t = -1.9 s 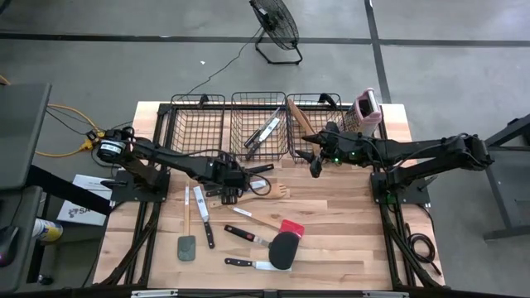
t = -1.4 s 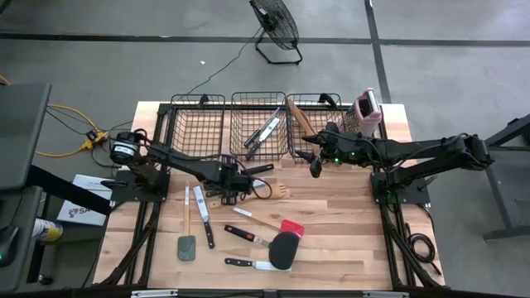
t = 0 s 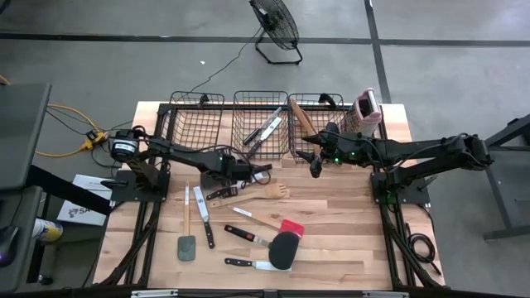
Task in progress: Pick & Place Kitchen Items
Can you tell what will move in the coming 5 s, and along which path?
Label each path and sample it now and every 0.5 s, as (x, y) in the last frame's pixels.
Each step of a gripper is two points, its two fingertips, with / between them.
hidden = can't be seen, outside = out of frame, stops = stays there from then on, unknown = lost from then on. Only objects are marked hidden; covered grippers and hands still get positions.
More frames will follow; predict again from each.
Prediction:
black spatula: (232, 175) (230, 179) (230, 184) (229, 185) (224, 185) (219, 175) (213, 150) (203, 131) (195, 119) (192, 125) (192, 128)
wide black-handled knife: (235, 190) (236, 188) (241, 194) (243, 198) stops
black-handled knife: (205, 217) (205, 220) (214, 244) (220, 259) stops
robot's left gripper: (230, 169)/(231, 176) (229, 180)/(229, 181) (229, 186)/(229, 186) (228, 181)/(228, 181) (220, 183)/(220, 183) (218, 175)/(218, 175) (209, 137)/(209, 137) (197, 114)/(197, 114) (191, 115)/(191, 115) (188, 123)/(188, 123) (190, 124)/(190, 124)

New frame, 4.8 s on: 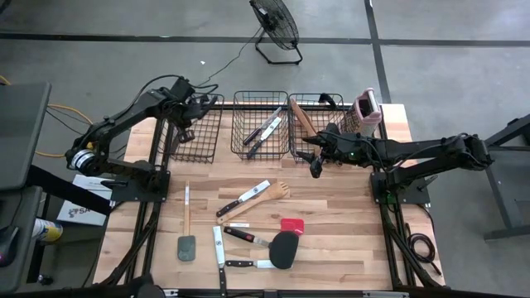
robot's left gripper: (189, 124)/(189, 124) (190, 125)/(190, 125) (192, 129)/(192, 129) (192, 129)/(193, 129) (190, 120)/(191, 126) (181, 116)/(187, 124) (178, 139)/(187, 144) (183, 160)/(193, 165) (183, 185)/(193, 189) (180, 204)/(191, 207) (184, 216)/(195, 218)
robot's right gripper: (296, 152)/(302, 140) (296, 152)/(302, 140) (296, 152)/(302, 140) (296, 152)/(302, 140) (296, 152)/(302, 140) (296, 152)/(302, 140) (297, 152)/(302, 141) (298, 161)/(302, 149) (300, 182)/(300, 168) (300, 188)/(299, 175) (300, 189)/(299, 175)

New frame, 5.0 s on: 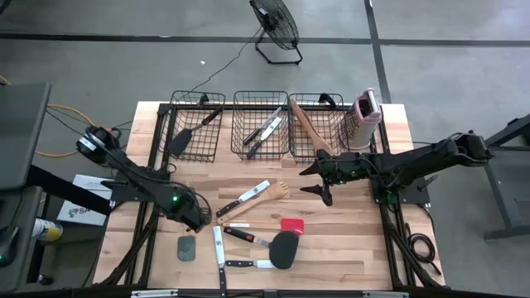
grey spatula with wooden handle: (186, 227) (186, 227) (186, 227) (190, 227) (192, 226) (193, 216) (204, 178) (207, 146) (203, 128) (194, 119) (193, 126)
robot's left gripper: (184, 216)/(195, 218) (179, 224)/(190, 226) (182, 228)/(193, 229) (187, 230)/(190, 230) (191, 228)/(193, 229) (193, 216)/(195, 217) (200, 177)/(202, 179) (202, 147)/(204, 149) (196, 124)/(199, 126) (188, 118)/(190, 120) (189, 126)/(191, 127)

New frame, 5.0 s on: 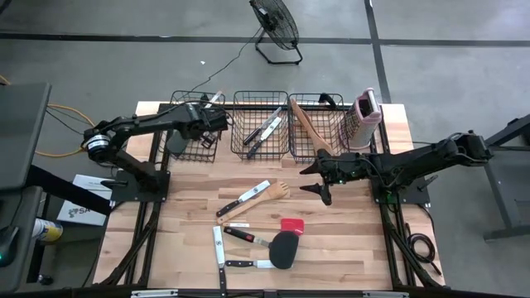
robot's left gripper: (189, 126)/(191, 127) (187, 130)/(190, 132) (191, 129)/(193, 131) (190, 129)/(194, 132) (187, 125)/(191, 129) (200, 134)/(204, 137) (216, 157)/(218, 161) (229, 179)/(231, 184) (231, 190)/(233, 196) (233, 193)/(237, 204) (231, 192)/(235, 203)

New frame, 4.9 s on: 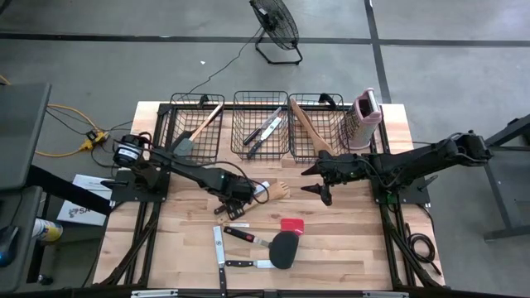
wide black-handled knife: (242, 197) (241, 196) (241, 195) (244, 195) (255, 179) (261, 157) (264, 135) (266, 117) (263, 124) stops
robot's left gripper: (231, 193)/(236, 204) (231, 192)/(235, 202) (230, 197)/(231, 201) (233, 197)/(234, 201) (245, 187)/(246, 191) (258, 139)/(260, 143) (257, 115)/(259, 118) (257, 124)/(260, 126) (256, 132)/(258, 134) stops

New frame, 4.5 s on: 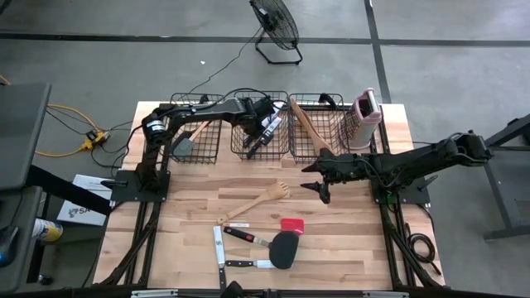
wide black-handled knife: (263, 124) (262, 127) (262, 130) (261, 131) (259, 138) stops
black wire basket: (260, 125) (260, 125) (260, 125) (259, 127) (258, 135) stops
robot's left gripper: (256, 131)/(259, 133) (255, 130)/(260, 134) (255, 130)/(259, 134) (249, 143)/(252, 149) (246, 143)/(249, 149) (246, 136)/(249, 142) (244, 158)/(248, 165) (240, 181)/(243, 189) (239, 190)/(242, 197) (245, 199)/(248, 207) (237, 200)/(241, 212)
robot's right gripper: (300, 185)/(301, 172) (300, 184)/(301, 171) (300, 184)/(301, 171) (301, 185)/(302, 172) (301, 185)/(303, 173) (301, 186)/(302, 174) (301, 186)/(302, 174) (302, 193)/(302, 180) stops

